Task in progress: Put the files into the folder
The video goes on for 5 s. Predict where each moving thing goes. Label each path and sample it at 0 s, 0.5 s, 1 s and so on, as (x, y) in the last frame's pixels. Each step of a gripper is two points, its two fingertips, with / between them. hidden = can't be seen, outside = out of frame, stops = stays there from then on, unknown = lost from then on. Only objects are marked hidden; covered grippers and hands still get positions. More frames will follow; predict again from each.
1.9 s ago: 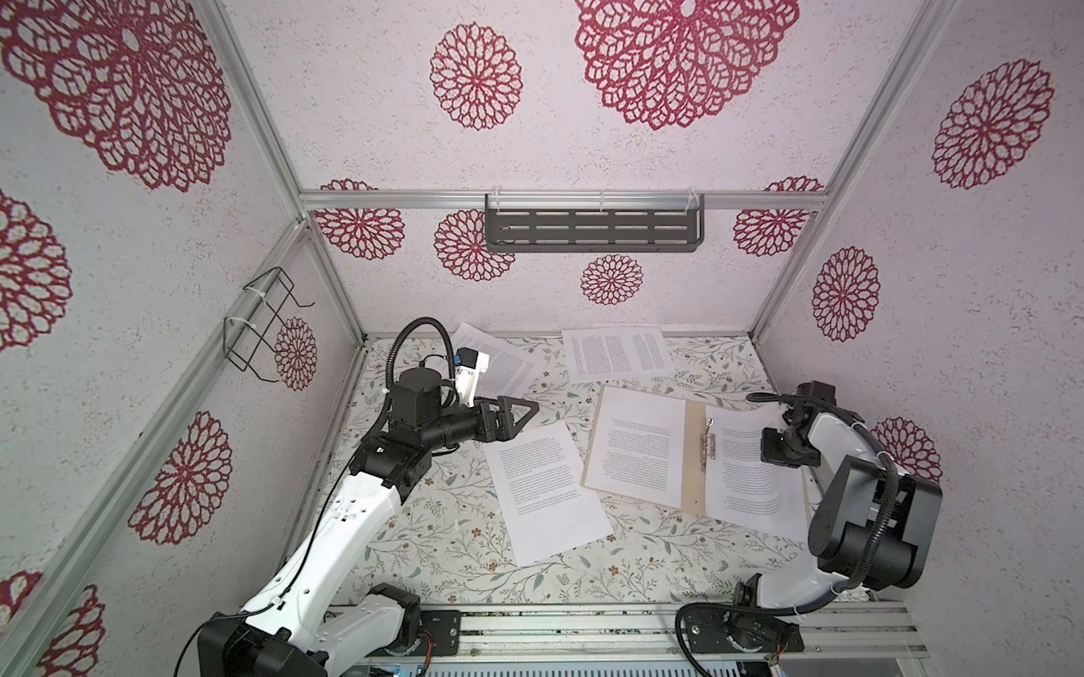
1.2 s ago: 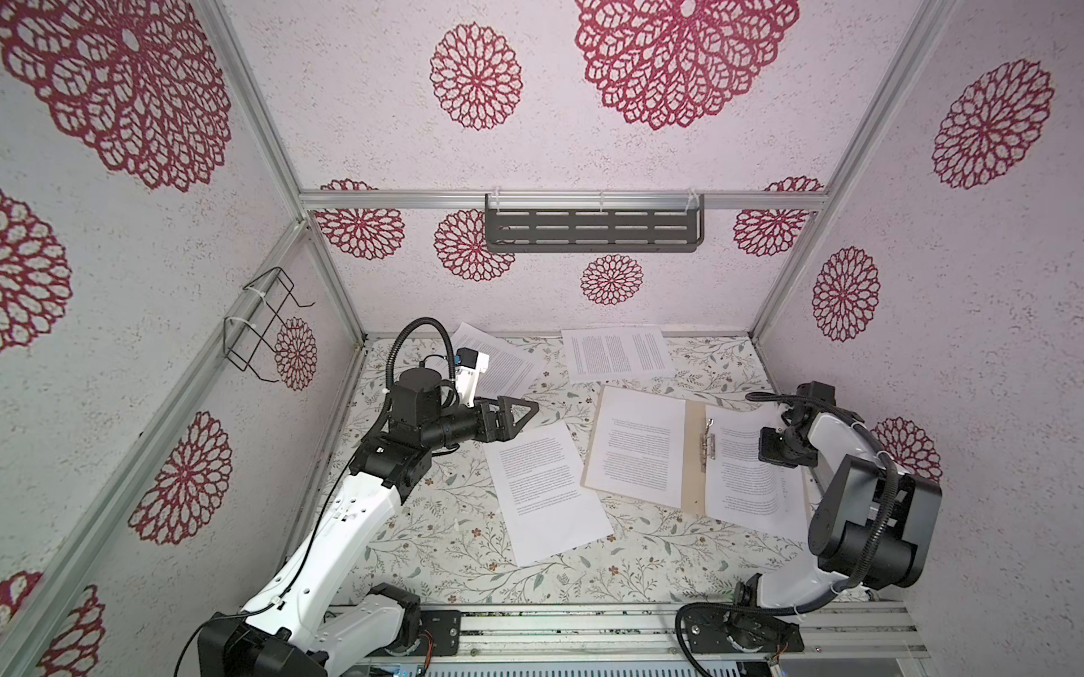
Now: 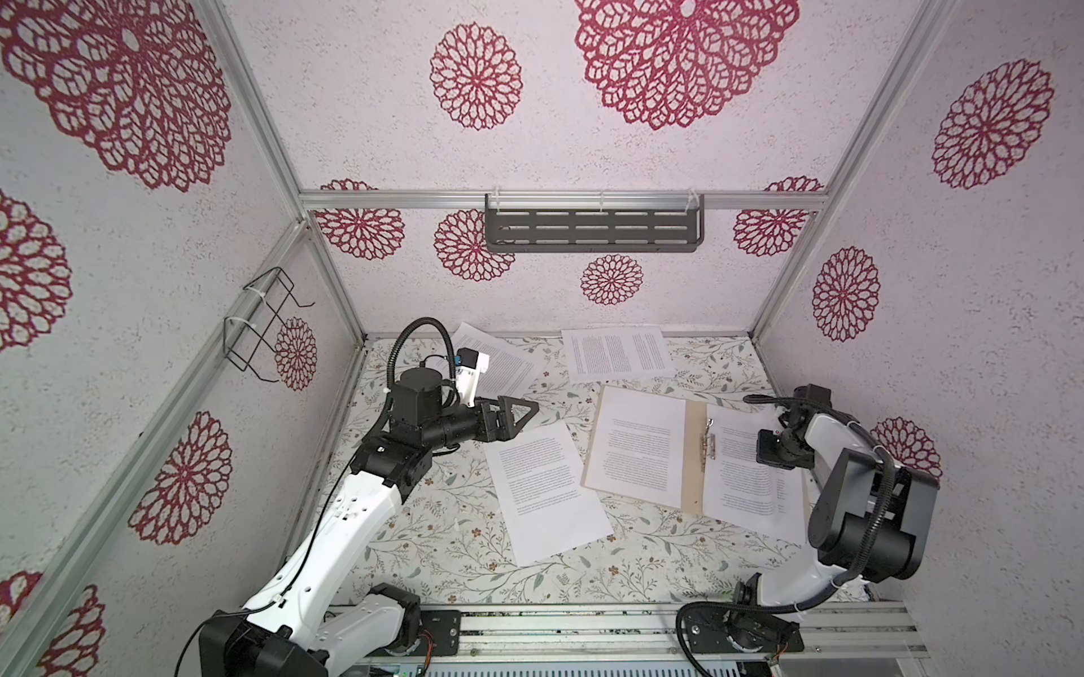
printed paper sheet: (545, 491) (545, 491) (545, 491) (545, 491) (545, 491) (545, 491) (547, 491) (539, 489) (536, 486) (535, 472) (535, 436)
left gripper: (540, 408)/(535, 403) (540, 408)/(535, 403) (540, 408)/(535, 403) (519, 414)/(512, 407) (499, 450)/(486, 438) (509, 470)/(490, 450) (519, 455)/(500, 440) (522, 460)/(509, 451) (515, 468)/(510, 464) (509, 460)/(506, 457) (535, 425)/(533, 421)
right gripper: (759, 443)/(759, 440) (759, 443)/(759, 440) (752, 452)/(757, 428) (760, 419)/(771, 395) (716, 424)/(729, 402) (606, 460)/(618, 444) (575, 487)/(587, 472) (562, 502)/(574, 485) (565, 486)/(576, 471) (579, 461)/(589, 449) (617, 443)/(627, 432)

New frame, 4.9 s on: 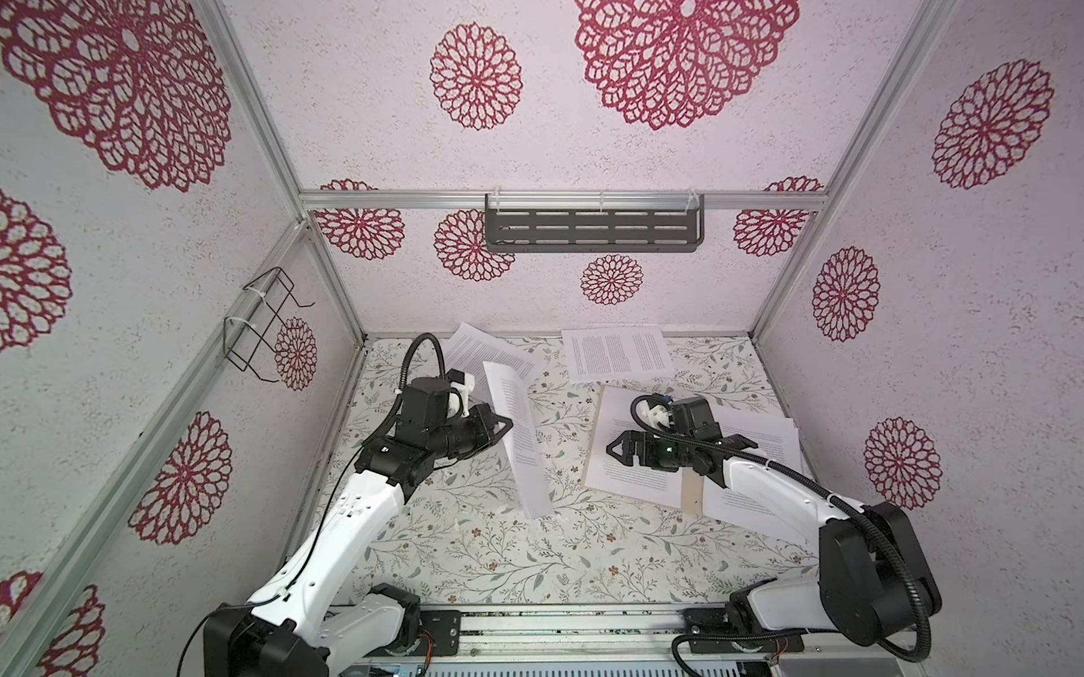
printed paper sheet: (518, 437) (600, 432) (642, 472) (615, 481) (598, 477) (597, 477) (594, 470) (589, 453) (585, 435) (589, 413) (584, 408)
left gripper: (513, 425)/(512, 421) (622, 425)/(620, 421) (610, 449)/(608, 445) (584, 453)/(583, 450) (567, 452)/(565, 449) (565, 451)/(563, 449) (566, 444)/(564, 441) (570, 430)/(568, 427) (574, 415)/(573, 413) (578, 393)/(576, 392) (567, 394)/(565, 391)
right gripper: (605, 450)/(615, 438) (666, 416)/(677, 406) (669, 435)/(681, 427) (636, 454)/(651, 445) (623, 472)/(639, 461) (619, 485)/(636, 474) (615, 487)/(633, 475) (612, 486)/(630, 475) (609, 485)/(628, 474) (607, 464)/(618, 456) (606, 444)/(611, 437)

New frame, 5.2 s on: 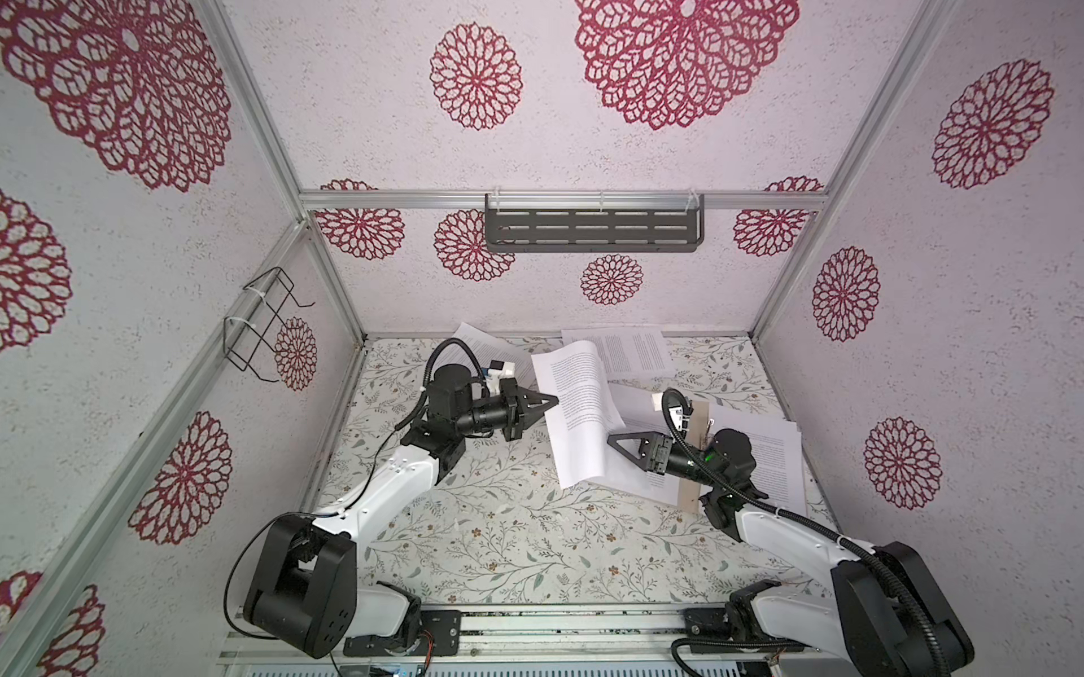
printed paper sheet: (578, 411) (583, 423) (579, 430) (572, 425) (580, 420) (624, 418) (698, 431) (723, 449) (734, 457) (746, 465) (750, 470)
left gripper: (559, 401)/(557, 398) (547, 403)/(545, 399) (539, 411)/(537, 408) (539, 405)/(539, 403) (544, 398)/(540, 393) (543, 394)/(538, 388) (536, 399)/(532, 394) (534, 409)/(531, 404) stops
right gripper: (606, 440)/(611, 433) (606, 438)/(611, 432) (606, 442)/(610, 437) (603, 445)/(606, 440) (606, 439)/(608, 435) (647, 436)/(649, 433) (719, 439)/(720, 436) (741, 441)/(743, 438) (752, 444)/(754, 441) (763, 447)/(765, 444) (765, 450)/(767, 446)

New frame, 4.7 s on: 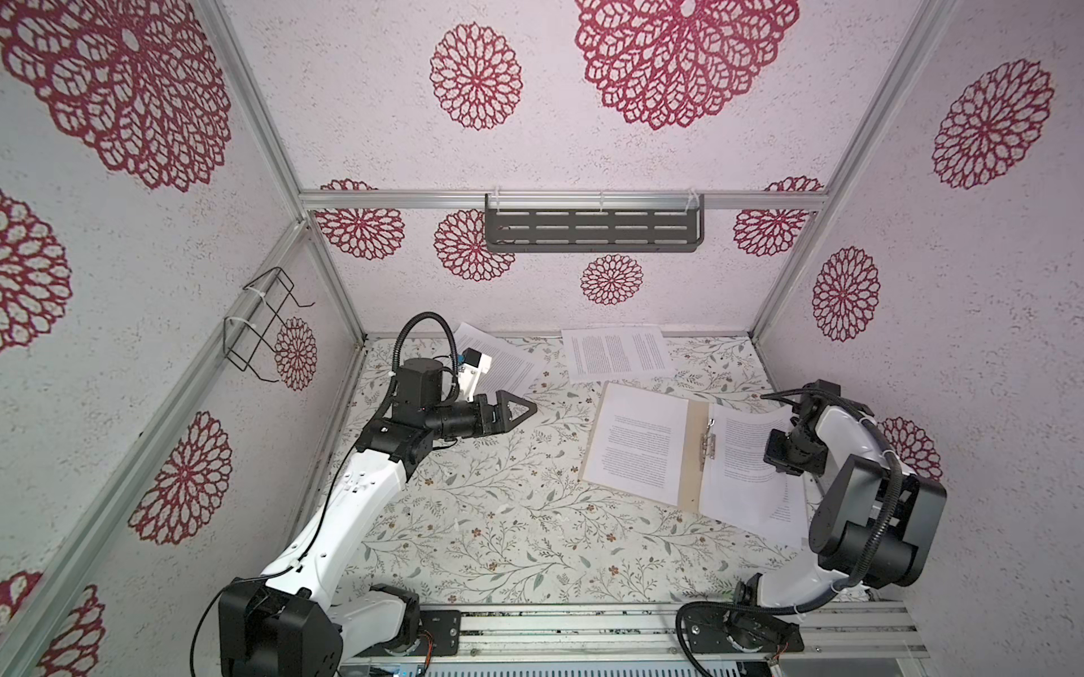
left gripper: (539, 408)/(534, 403) (539, 408)/(534, 403) (539, 408)/(534, 403) (539, 408)/(534, 403) (539, 408)/(534, 403) (539, 408)/(534, 403) (536, 407)/(531, 402) (530, 405)/(523, 398) (530, 428)/(524, 422) stops
right gripper: (767, 449)/(769, 445) (764, 450)/(765, 447) (760, 452)/(762, 449) (757, 453)/(759, 450) (758, 452)/(760, 449) (758, 457)/(762, 444) (756, 459)/(766, 432) (753, 443)/(770, 419) (718, 445)/(730, 422) (708, 448)/(717, 424) (702, 447)/(710, 424)

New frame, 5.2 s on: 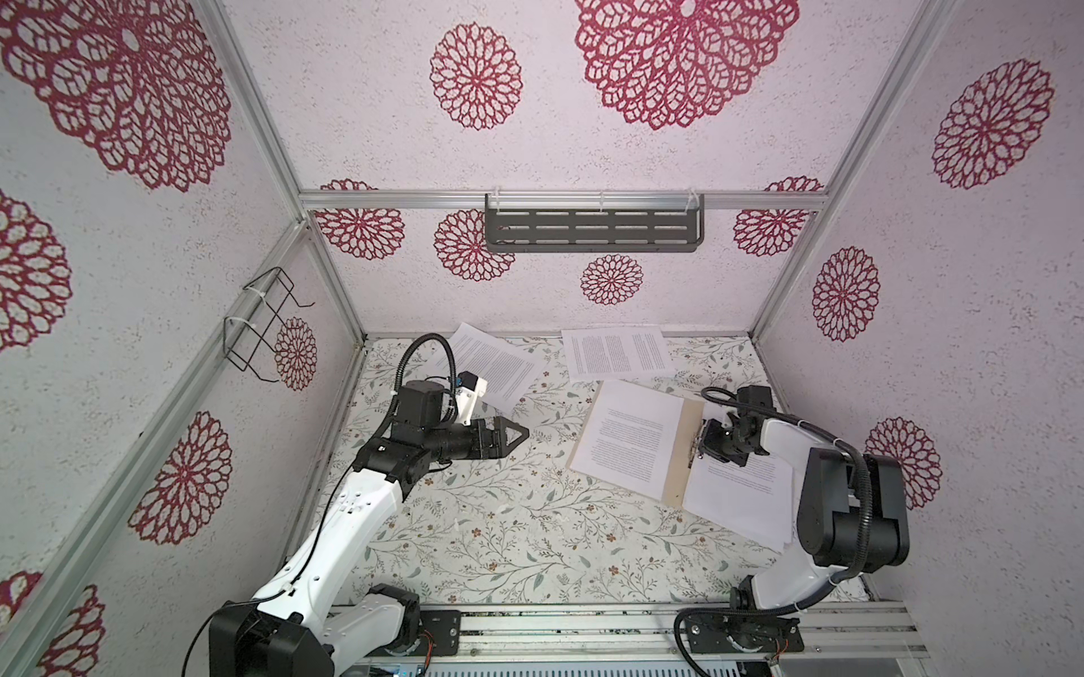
printed paper sheet: (742, 472) (709, 480) (678, 490) (653, 487) (645, 482) stops
open tan clip folder: (684, 457) (651, 471) (618, 485) (593, 487) (584, 484) stops
right gripper: (698, 447)/(706, 423) (663, 459)/(671, 435) (630, 474)/(636, 449) (603, 475)/(608, 451) (592, 466)/(599, 443) (621, 412)/(631, 393) (635, 392)/(628, 365) (630, 390)/(619, 355) (624, 384)/(618, 347) (621, 383)/(618, 351) (622, 386)/(620, 357)

